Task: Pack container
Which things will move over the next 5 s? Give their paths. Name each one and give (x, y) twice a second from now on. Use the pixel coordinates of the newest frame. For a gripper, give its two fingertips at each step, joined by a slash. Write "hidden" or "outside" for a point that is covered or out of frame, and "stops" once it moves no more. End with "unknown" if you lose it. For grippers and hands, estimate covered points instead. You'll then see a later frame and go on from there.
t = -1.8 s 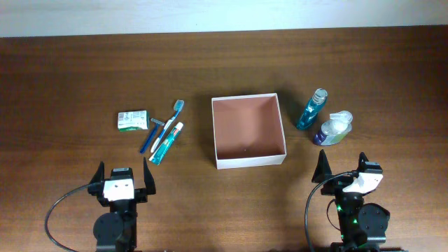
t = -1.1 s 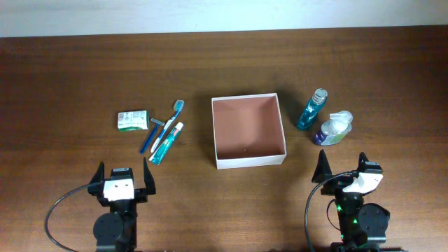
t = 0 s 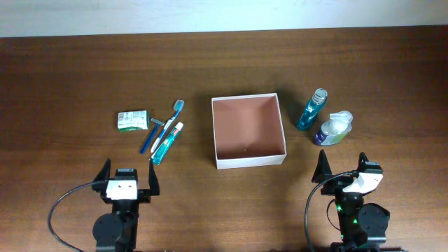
robot's left gripper: (110, 159)/(150, 159) (132, 156)/(169, 165) stops
robot's right gripper: (323, 151)/(357, 154) (323, 151)/(357, 154) (322, 151)/(357, 154) (330, 135)/(368, 136) (329, 101)/(368, 102) (327, 120)/(363, 119) (327, 132)/(361, 133) (328, 128)/(351, 128) (332, 121)/(349, 121) (340, 117)/(356, 117) (332, 123)/(351, 126)

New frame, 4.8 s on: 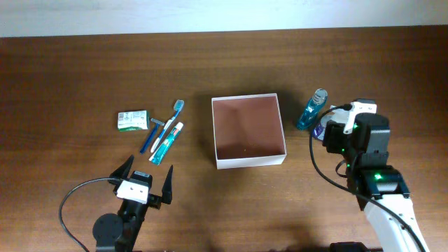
clear soap pump bottle with purple liquid: (330, 124) (330, 124) (332, 118) (335, 112) (335, 112) (335, 112) (337, 110) (340, 108) (341, 107) (346, 103) (348, 101)
robot's right gripper: (330, 121)/(357, 124) (335, 118)/(354, 121) (338, 112)/(350, 114) (345, 108)/(351, 109) (337, 102)/(369, 106) (335, 115)/(371, 116) (336, 110)/(360, 110) (348, 104)/(356, 104) (339, 109)/(377, 112) (354, 101)/(389, 110) (346, 99)/(383, 101)

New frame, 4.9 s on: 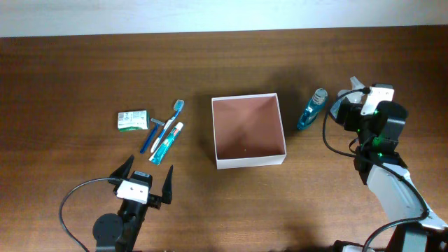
clear soap pump bottle with purple liquid: (348, 101) (347, 101) (347, 102) (348, 103) (342, 103) stops
robot's right gripper: (346, 99)/(382, 103) (343, 97)/(379, 96) (342, 91)/(375, 90) (353, 86)/(366, 85) (367, 75)/(378, 75) (342, 99)/(372, 98) (334, 94)/(369, 93) (335, 87)/(369, 86) (336, 81)/(370, 80) (343, 81)/(359, 80) (348, 79)/(360, 78)

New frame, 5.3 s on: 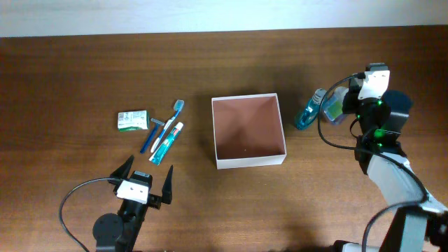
clear soap pump bottle with purple liquid: (339, 102) (335, 93) (323, 86) (272, 97) (257, 101) (257, 104) (259, 108) stops
robot's right gripper: (352, 76)/(364, 75) (368, 66)/(381, 65) (331, 49)/(346, 45) (271, 65)/(283, 59) (257, 71)/(268, 67) (263, 75)/(273, 72) (262, 81)/(272, 78) (266, 82)/(276, 79) (270, 80)/(281, 77) (255, 81)/(288, 71) (234, 110)/(265, 95)

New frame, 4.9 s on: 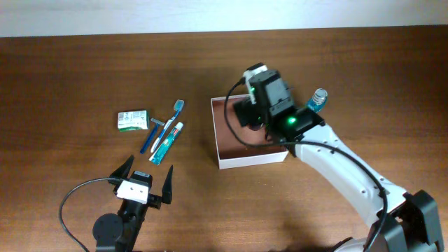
robot's right gripper: (240, 105)/(271, 90) (241, 112)/(242, 112) (236, 117)/(236, 117) (251, 115)/(251, 115) (255, 113)/(255, 113) (255, 114)/(257, 113) (240, 124)/(262, 110) (337, 106)/(381, 112) (316, 95)/(349, 106) (299, 92)/(328, 101) (302, 93)/(329, 97)

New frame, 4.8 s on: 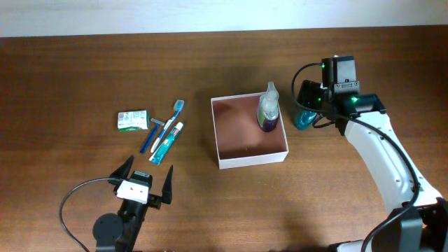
blue mouthwash bottle: (311, 110) (311, 110) (311, 110) (314, 111) (312, 107) (276, 106) (256, 111) hidden hidden hidden hidden
robot's right gripper: (303, 93)/(329, 100) (302, 94)/(326, 95) (311, 93)/(323, 93) (315, 93)/(321, 93) (324, 82)/(331, 82) (276, 88)/(284, 86) (244, 92)/(250, 89) (240, 93)/(246, 89) (243, 92)/(249, 88) (241, 94)/(248, 91) (241, 94)/(247, 91)

